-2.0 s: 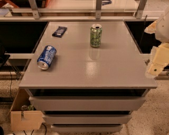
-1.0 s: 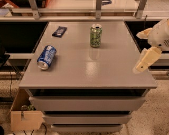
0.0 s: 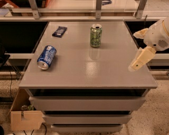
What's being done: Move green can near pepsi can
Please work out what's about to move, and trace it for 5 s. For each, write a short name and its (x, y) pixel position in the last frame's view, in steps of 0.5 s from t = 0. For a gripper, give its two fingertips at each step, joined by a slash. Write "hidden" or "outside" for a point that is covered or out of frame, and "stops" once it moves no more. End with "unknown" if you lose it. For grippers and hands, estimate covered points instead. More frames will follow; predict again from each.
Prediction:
green soda can: (96, 36) (96, 36) (96, 36) (96, 36) (96, 36) (96, 36) (96, 36) (95, 36) (93, 36) (92, 32) (88, 30)
robot gripper: (130, 69)/(134, 35) (121, 62)/(127, 30) (112, 58)/(123, 30) (105, 54)/(118, 30) (99, 52)/(113, 31) (93, 50)/(108, 31) (88, 47)/(102, 30) (86, 43)/(96, 31) (85, 40)/(89, 33) (85, 36)/(89, 29) (81, 36)/(84, 27)

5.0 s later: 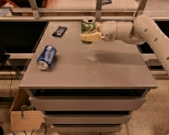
green soda can: (88, 30) (86, 32) (81, 34) (72, 39) (64, 45) (62, 52) (63, 58) (62, 59) (61, 60) (62, 60) (62, 61)
robot gripper: (81, 36)/(84, 27) (79, 38)/(82, 29) (74, 41)/(77, 32) (64, 47)/(67, 37) (57, 54)/(59, 43) (56, 61)/(57, 50) (55, 66)/(57, 56) (55, 68)/(56, 57) (54, 68)/(55, 57) (55, 69)/(56, 58) (55, 70)/(56, 57)

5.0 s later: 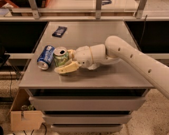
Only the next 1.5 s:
robot gripper: (55, 70)/(56, 57) (61, 76)/(59, 50) (66, 76)/(62, 45) (74, 72)/(65, 43)

